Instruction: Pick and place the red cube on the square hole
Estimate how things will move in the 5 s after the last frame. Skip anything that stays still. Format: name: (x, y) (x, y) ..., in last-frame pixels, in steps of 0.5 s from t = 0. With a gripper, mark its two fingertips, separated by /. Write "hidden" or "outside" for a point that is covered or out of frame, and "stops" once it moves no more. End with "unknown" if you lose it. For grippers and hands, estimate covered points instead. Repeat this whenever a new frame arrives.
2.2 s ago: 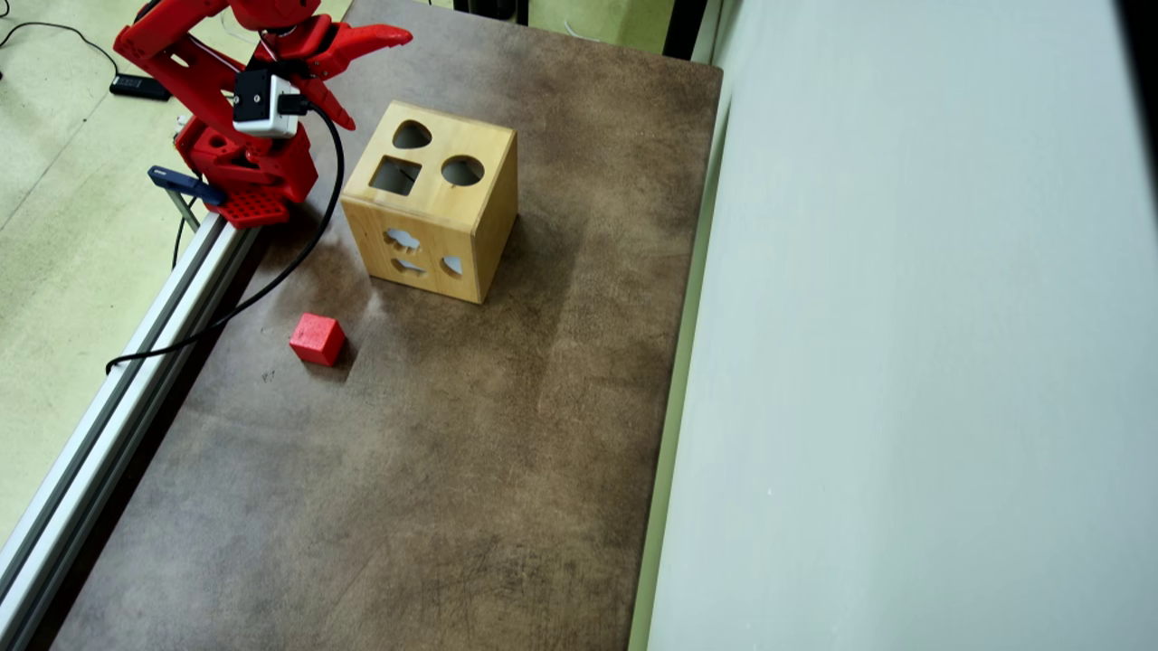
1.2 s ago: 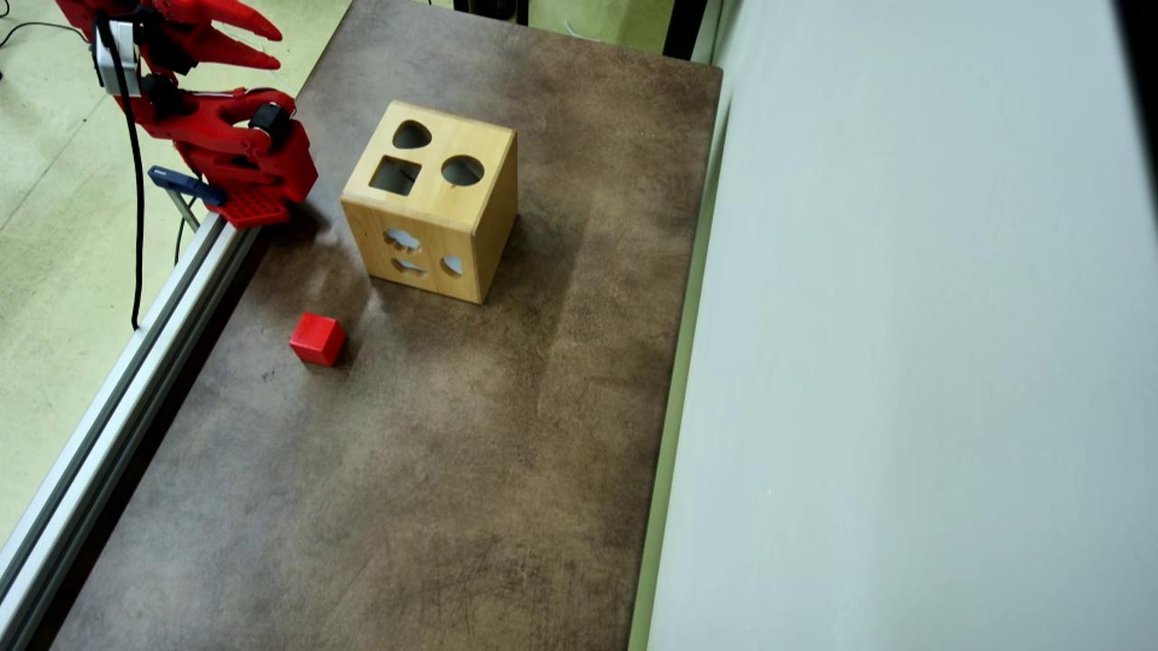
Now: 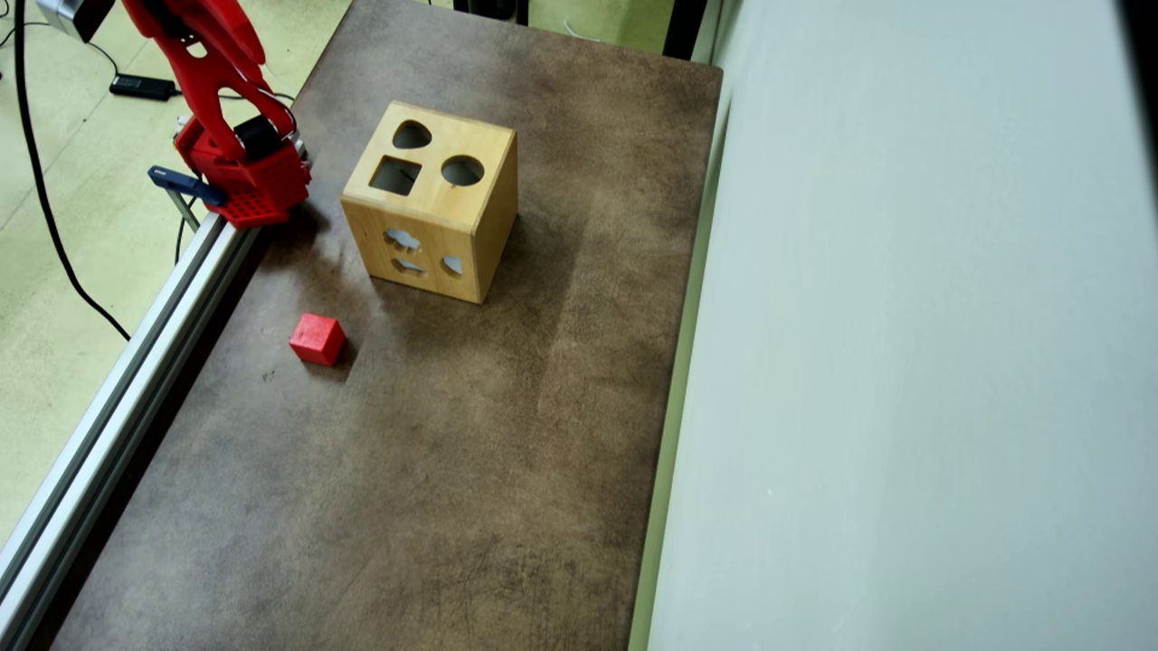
gripper: (271, 102)/(272, 95) (244, 172)/(254, 172) (246, 224)/(265, 227) (258, 238)/(278, 242) (258, 239)/(279, 242) (259, 239)/(303, 247) (262, 235)/(339, 255) (263, 235)/(341, 254) (267, 245)/(350, 255) (269, 248)/(351, 258) (268, 229)/(348, 241)

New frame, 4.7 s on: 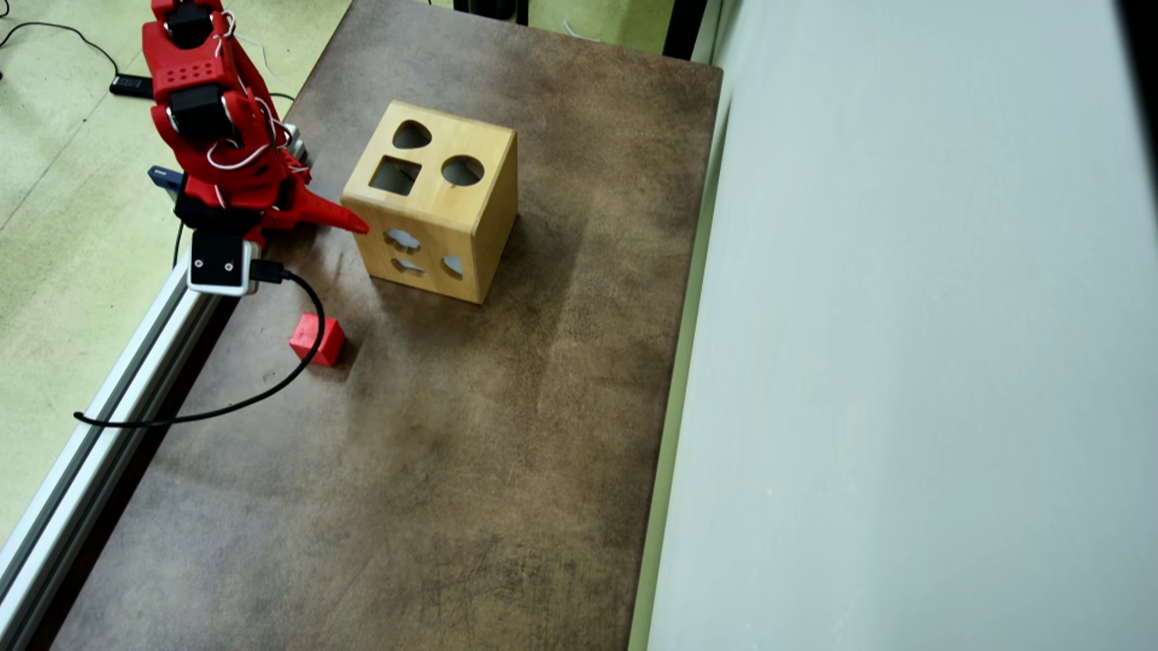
gripper: (266, 242)/(348, 252) (271, 232)/(350, 244) (293, 286)/(366, 297) (296, 288)/(366, 307) (284, 292)/(352, 316) (286, 318)/(352, 343) (291, 330)/(356, 355) (299, 333)/(365, 354) (303, 335)/(331, 344) (303, 335)/(325, 342) (295, 342)/(318, 347)

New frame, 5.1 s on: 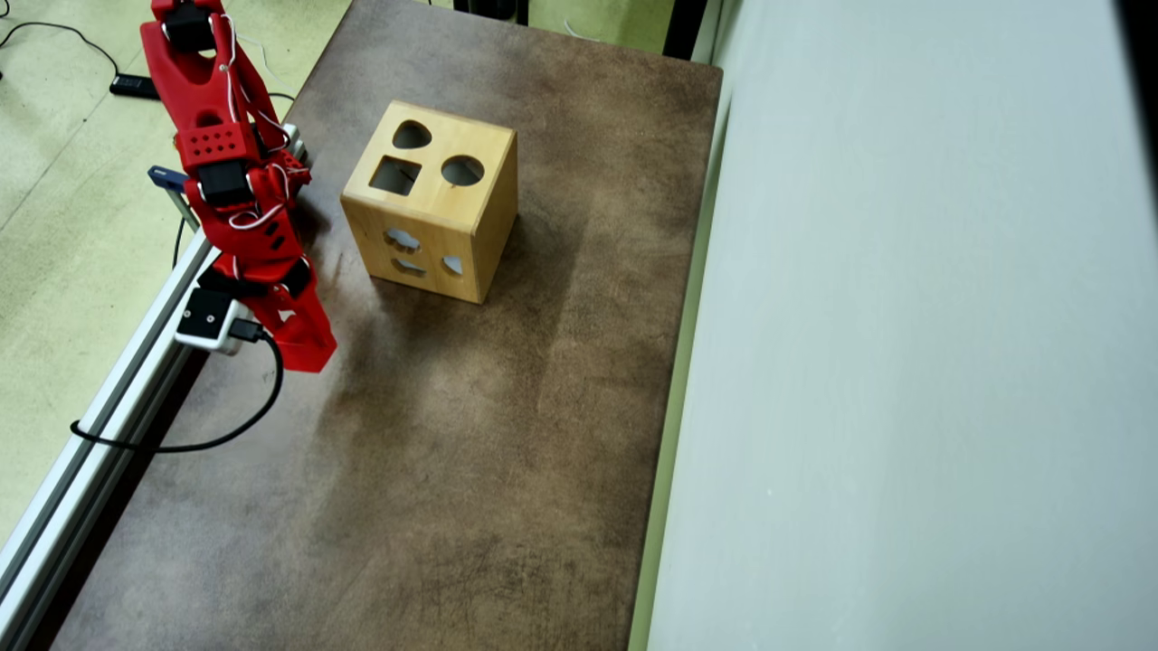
red cube: (304, 344) (255, 329) (313, 197) (344, 180) (376, 162) (407, 145) (399, 151) (393, 155) (389, 156) (389, 158) (398, 161)
gripper: (289, 342)/(312, 347) (246, 332)/(260, 333) (301, 205)/(323, 204) (360, 171)/(386, 158) (373, 179)/(395, 162) (394, 159)/(412, 140) (395, 163)/(410, 145) (382, 164)/(396, 146) (382, 165)/(395, 146) (381, 167)/(394, 148) (394, 171)/(406, 152)

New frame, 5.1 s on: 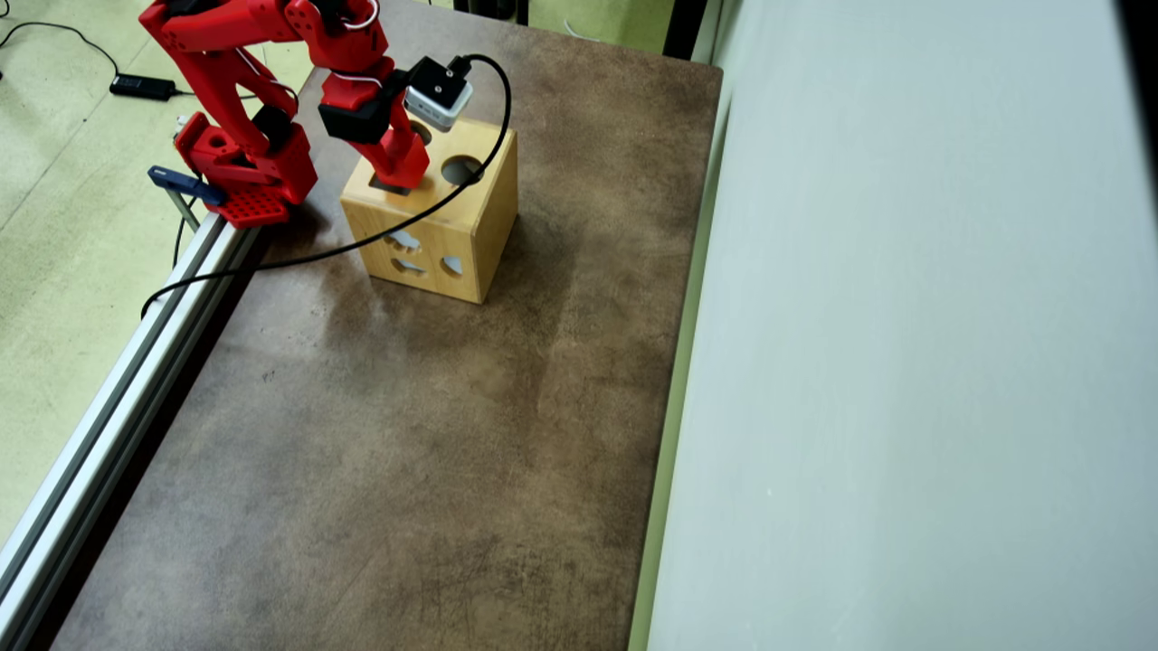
gripper: (395, 171)/(408, 152) (392, 174)/(405, 156) (385, 179)/(397, 161) (385, 179)/(397, 161) (385, 179)/(397, 161) (384, 180)/(397, 162) (389, 176)/(407, 158) (388, 170)/(437, 121) (385, 165)/(435, 116) (366, 143)/(417, 91) (378, 153)/(419, 103)

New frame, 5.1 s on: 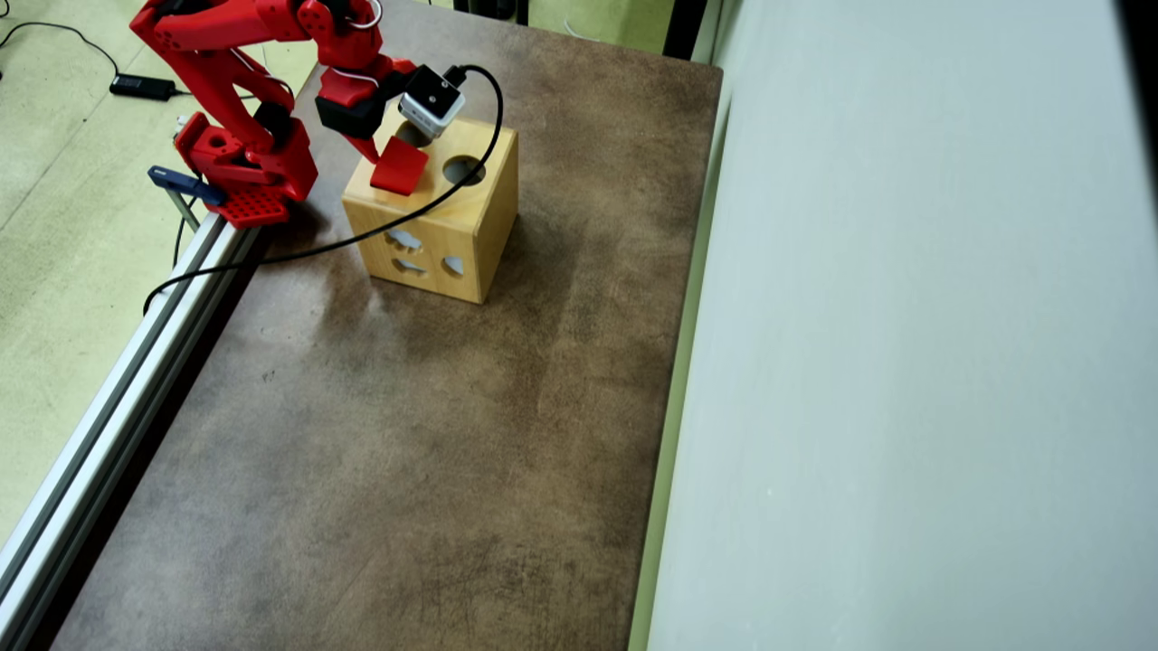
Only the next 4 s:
gripper: (387, 157)/(428, 106) (390, 166)/(431, 117) (355, 116)/(395, 57) (278, 56)/outside outside outside outside outside outside

